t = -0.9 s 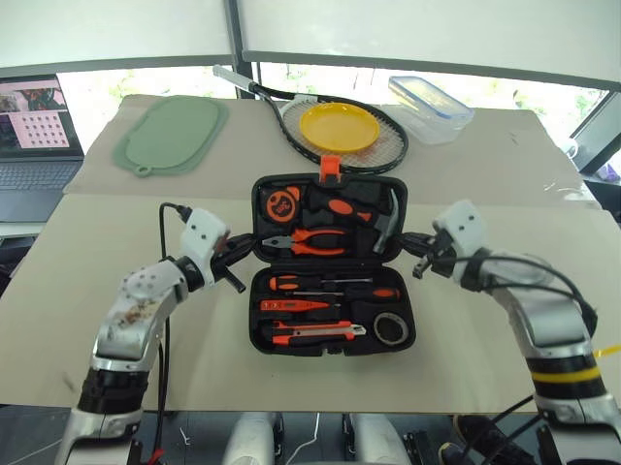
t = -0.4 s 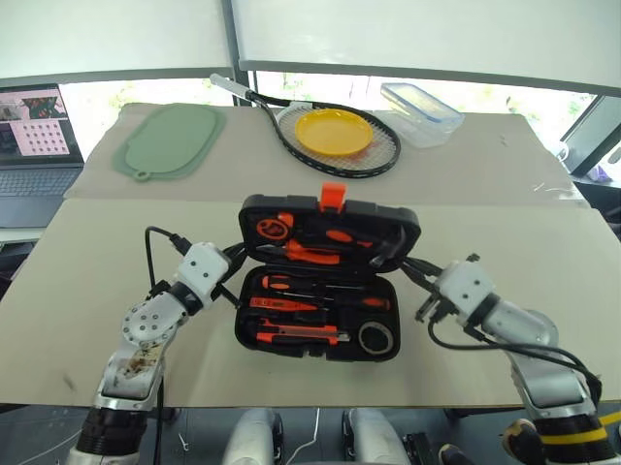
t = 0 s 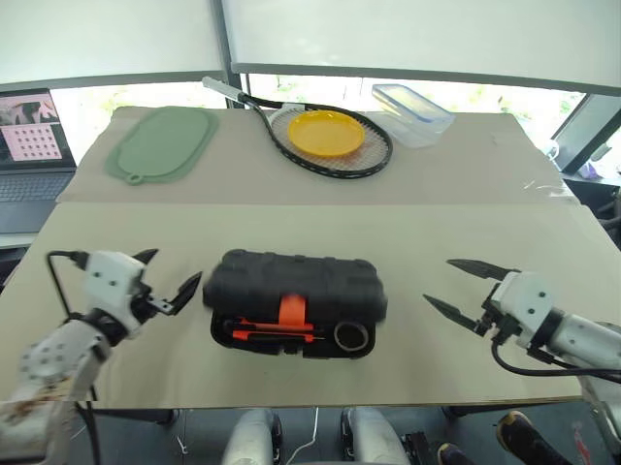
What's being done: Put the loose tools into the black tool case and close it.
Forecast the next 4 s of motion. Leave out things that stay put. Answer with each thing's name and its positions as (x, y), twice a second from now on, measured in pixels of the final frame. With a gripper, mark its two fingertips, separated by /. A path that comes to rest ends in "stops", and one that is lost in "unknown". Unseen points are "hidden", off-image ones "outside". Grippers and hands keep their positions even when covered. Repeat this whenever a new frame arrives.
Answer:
black tool case: (294, 303) (305, 308) (312, 300) (319, 292) (320, 291) (319, 292) (318, 290) (313, 290) (307, 291)
left gripper: (158, 249)/(202, 271) (152, 261)/(172, 284) (196, 265)/(207, 279) (239, 269)/(242, 273) (275, 276)/(277, 279) (303, 282)/(306, 285) (306, 280)/(308, 284) (269, 275)/(273, 289) (212, 269)/(217, 298)
right gripper: (446, 261)/(422, 294) (408, 354)/(406, 379) (398, 329)/(397, 344) (389, 304)/(389, 309) (375, 312)/(375, 315) (360, 325)/(360, 328) (353, 313)/(353, 316) (392, 295)/(391, 309) (458, 279)/(455, 311)

